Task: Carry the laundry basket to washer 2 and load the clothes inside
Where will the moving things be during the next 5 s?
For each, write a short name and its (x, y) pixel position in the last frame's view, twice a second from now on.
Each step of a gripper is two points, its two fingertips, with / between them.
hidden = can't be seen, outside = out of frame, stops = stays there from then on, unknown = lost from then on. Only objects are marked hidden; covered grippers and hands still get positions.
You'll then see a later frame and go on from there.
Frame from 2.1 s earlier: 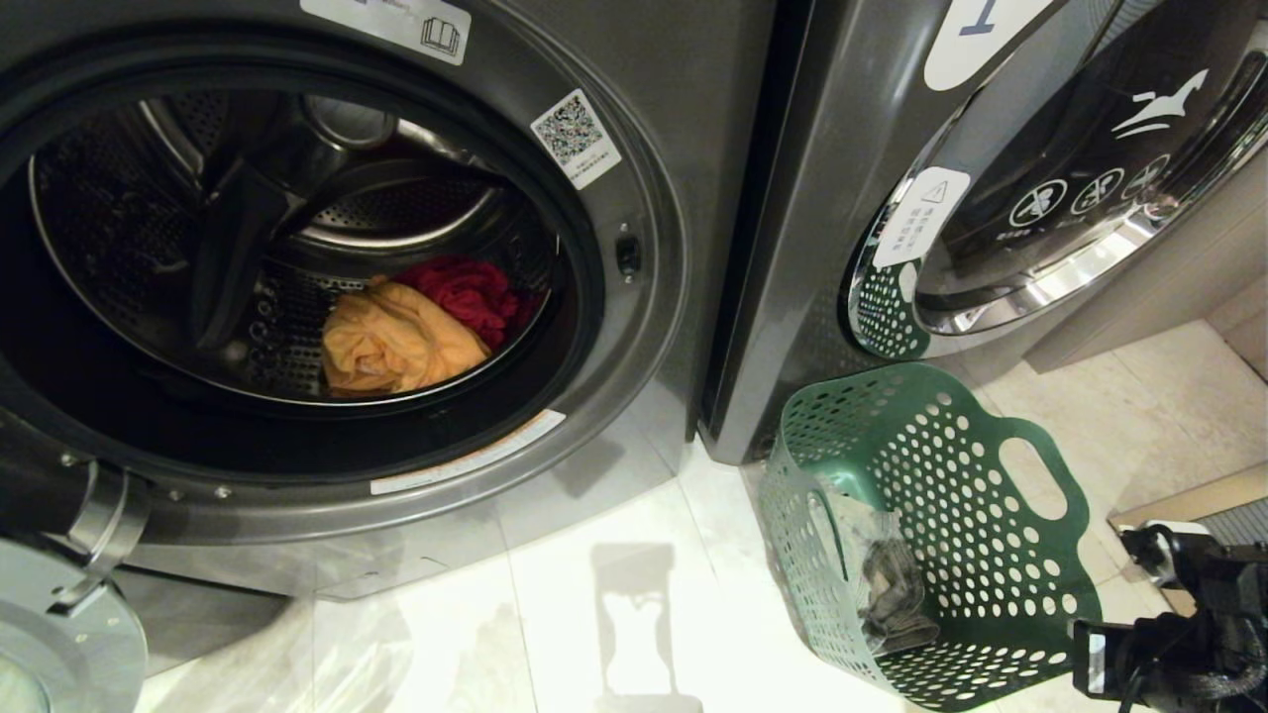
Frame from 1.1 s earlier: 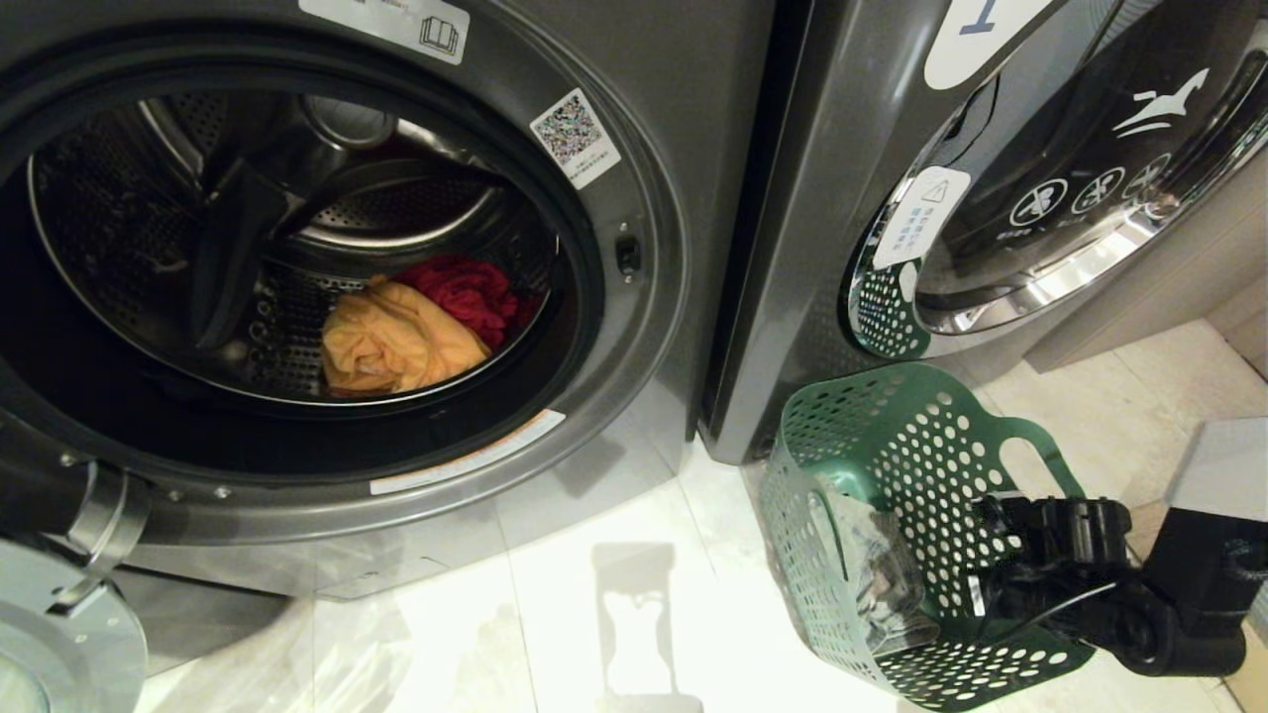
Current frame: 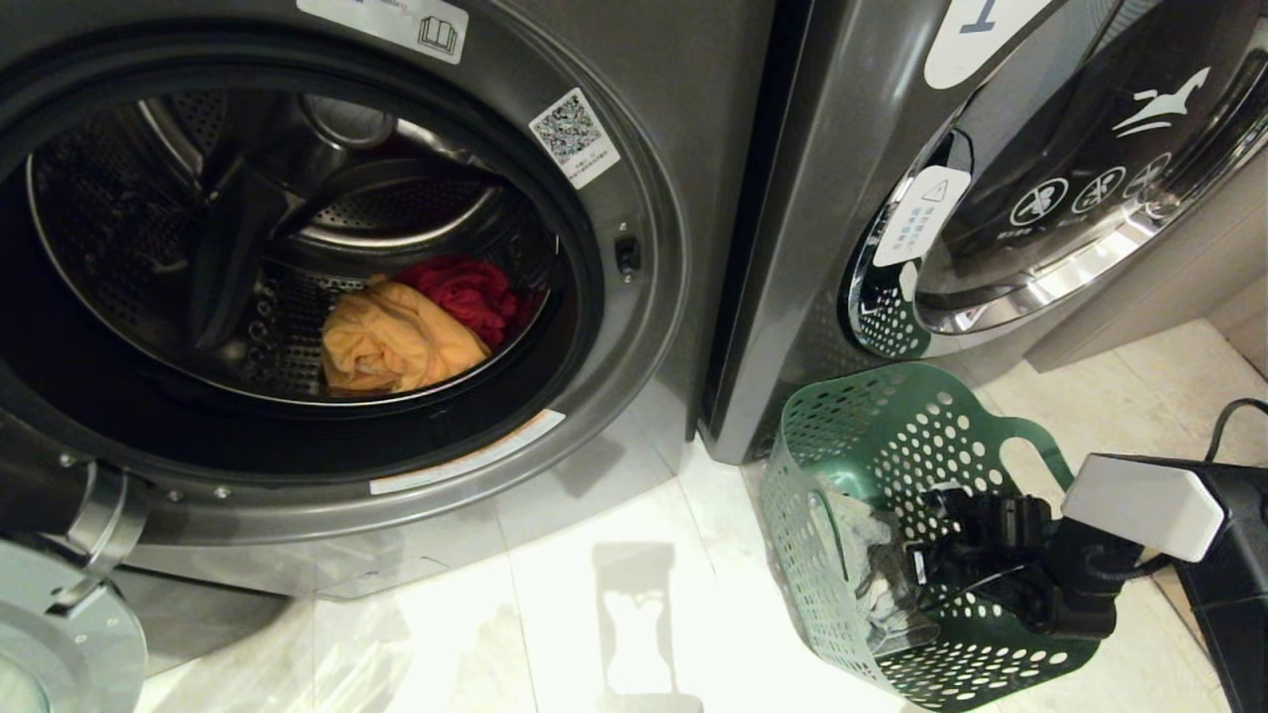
grey denim shorts: (878, 576) (878, 576) (878, 576) (878, 576) (878, 575) (878, 572) (879, 566) (892, 550) (897, 544) (892, 548) (886, 552)
robot's right gripper: (910, 542)/(913, 542) (891, 556)/(930, 556) (878, 555)/(931, 559) (865, 554)/(920, 558) (879, 557)/(894, 558) (894, 552)/(897, 552) (923, 526)/(926, 526) (948, 479)/(951, 479) (963, 475)/(966, 475) (928, 481)/(932, 481) (905, 489)/(908, 490)

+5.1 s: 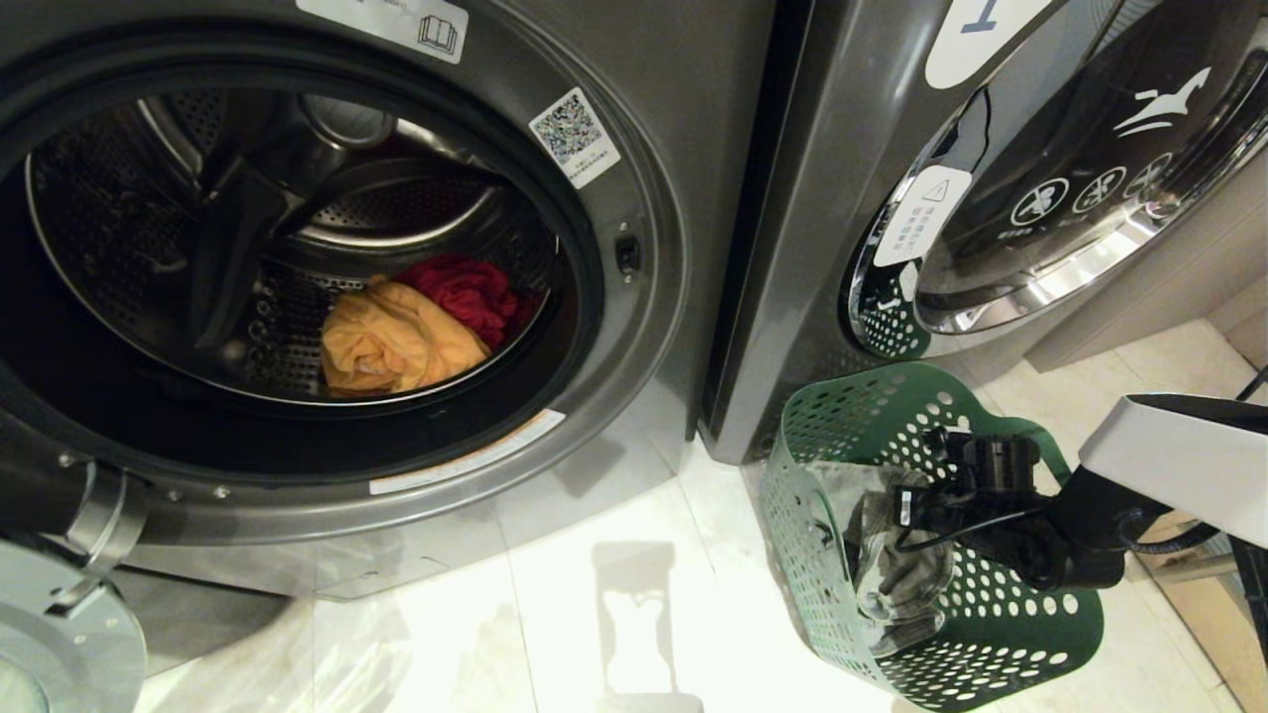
grey denim shorts: (886, 553) (886, 553) (886, 553) (886, 554) (884, 555) (887, 551) (901, 535) (1026, 511) (1119, 527) (1138, 531) (1133, 527)
robot's right gripper: (905, 492)/(907, 492) (902, 491)/(922, 493) (883, 485)/(935, 495) (859, 490)/(918, 504) (866, 496)/(896, 503) (888, 500)/(892, 501) (952, 479)/(957, 480) (1142, 428)/(1149, 429) outside outside outside

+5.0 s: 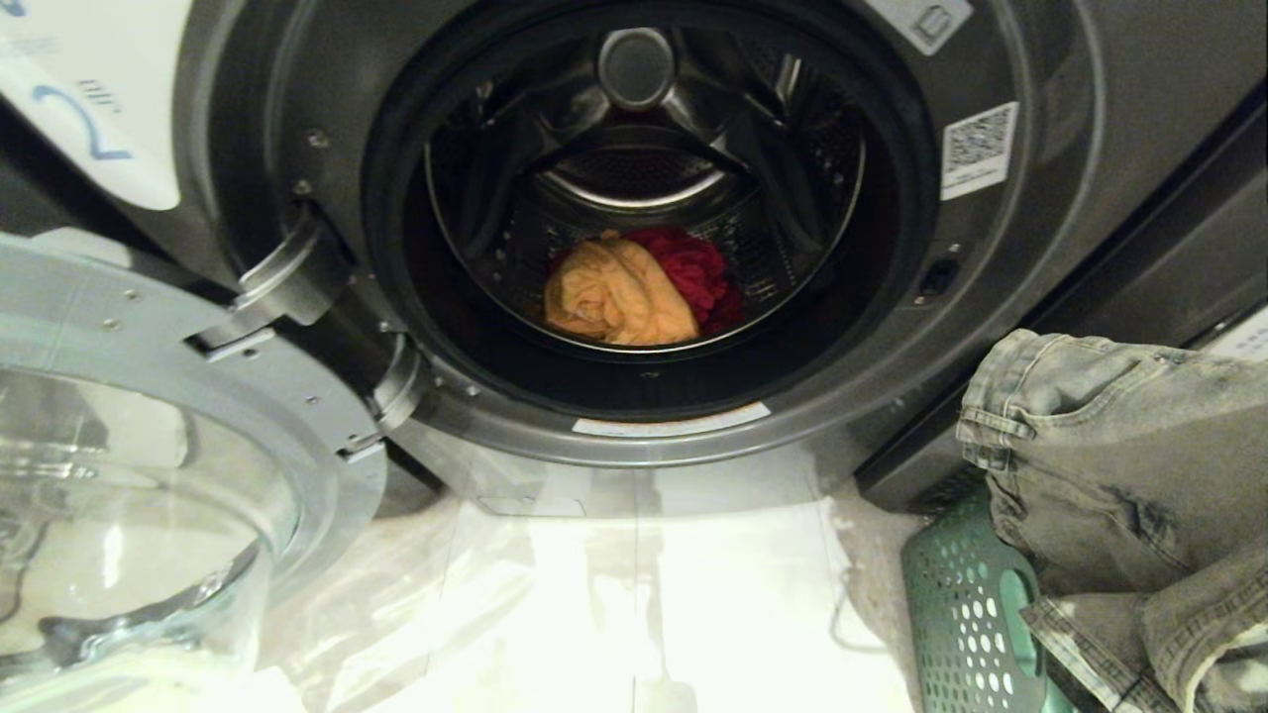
grey denim shorts: (1133, 527) (1144, 574) (1042, 528) (992, 507) (999, 502) (1023, 512) (1130, 536) (1147, 517) (1149, 495) stops
robot's right gripper: outside outside (1207, 415)/(1216, 410) (1148, 381)/(1157, 378) (1215, 382)/(1224, 381) (1251, 351)/(1260, 351) outside outside outside (1258, 180)/outside (1176, 236)/outside

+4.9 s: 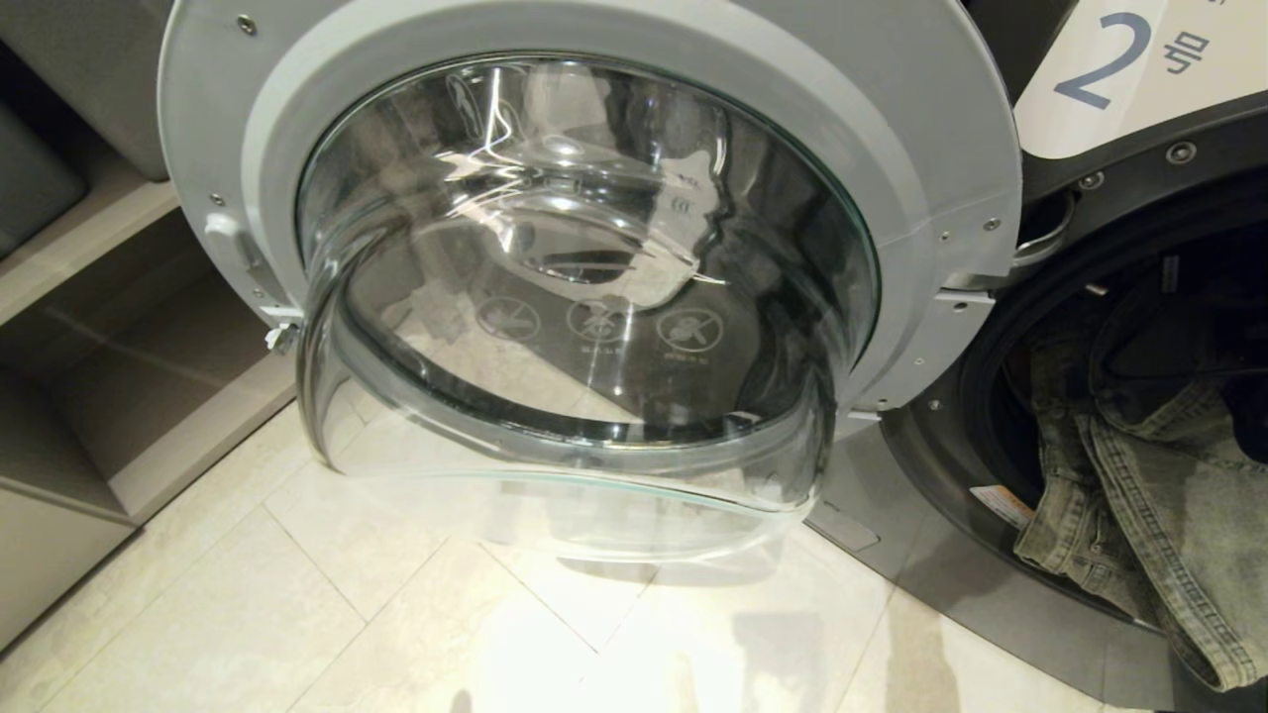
grey denim shorts: (1147, 499) (1147, 493) (1147, 486) (1147, 485) (1147, 485) (1147, 485) (1147, 485) (1147, 485) (1147, 485) (1145, 459) (1140, 402)
robot's right gripper: (1189, 217)/outside (1136, 310)/(1251, 304) (1158, 332)/outside (1207, 481)/outside (1230, 507)/outside (1189, 508)/outside (1182, 463)/outside (1199, 498)/outside (1231, 501)/outside (1258, 459)/(1266, 459) outside

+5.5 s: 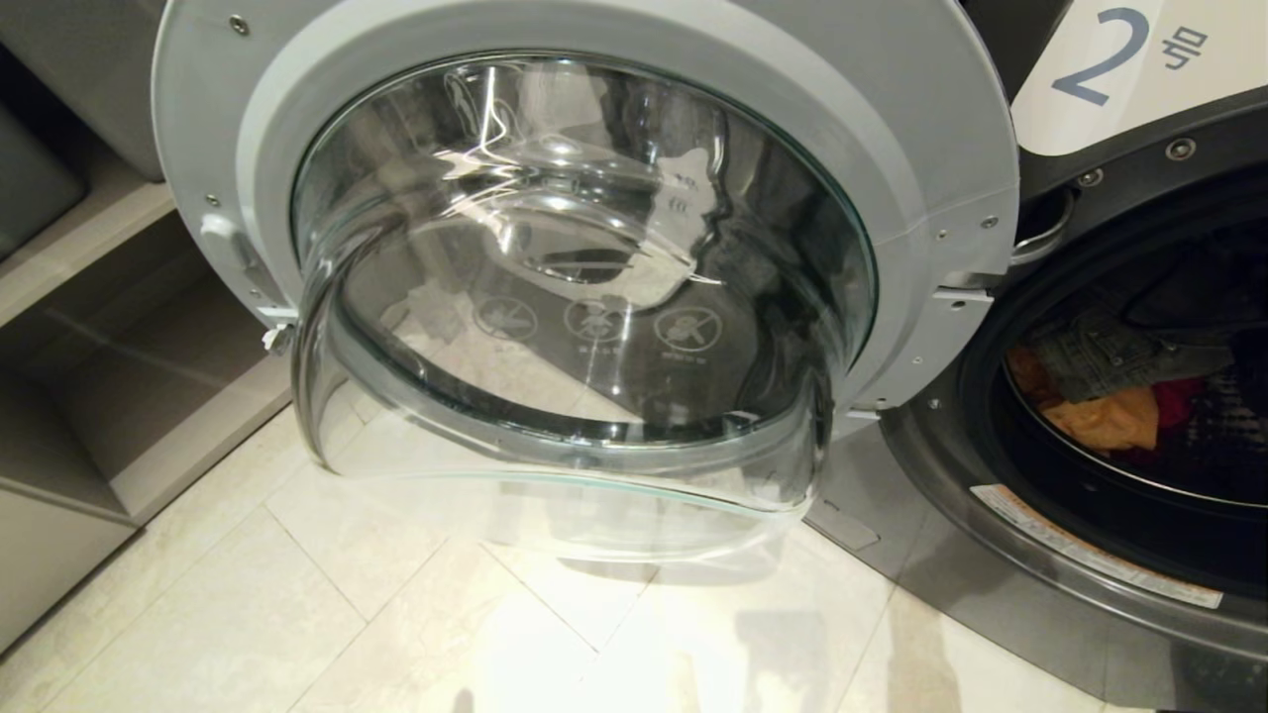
grey denim shorts: (1135, 349) (1125, 358) (1124, 366) (1128, 374) stops
robot's right gripper: outside (1258, 211)/(1266, 209) (1213, 281)/(1239, 277) (1161, 346)/(1259, 337) (1177, 377)/outside (1205, 439)/outside outside outside outside outside outside

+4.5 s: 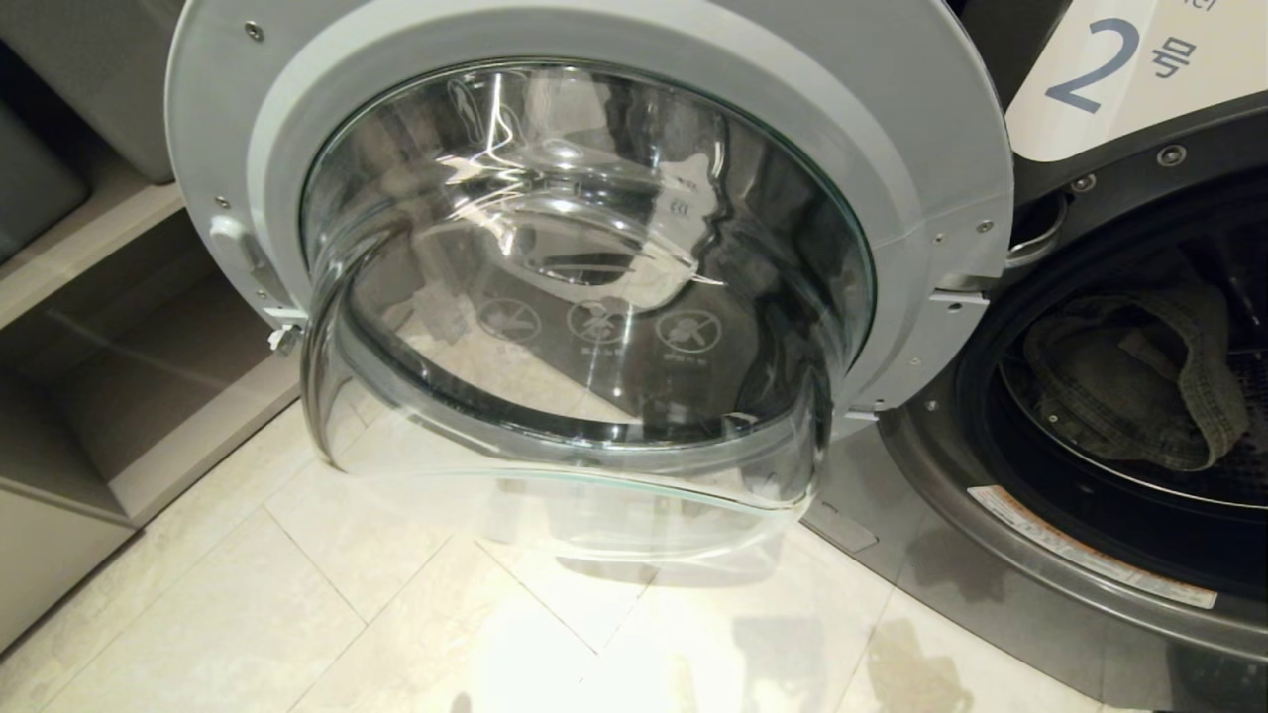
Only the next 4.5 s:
grey denim shorts: (1135, 378) (1135, 378) (1119, 385) (1091, 398) (1055, 415) (1029, 434) (971, 432) (856, 404) (716, 393) (604, 384)

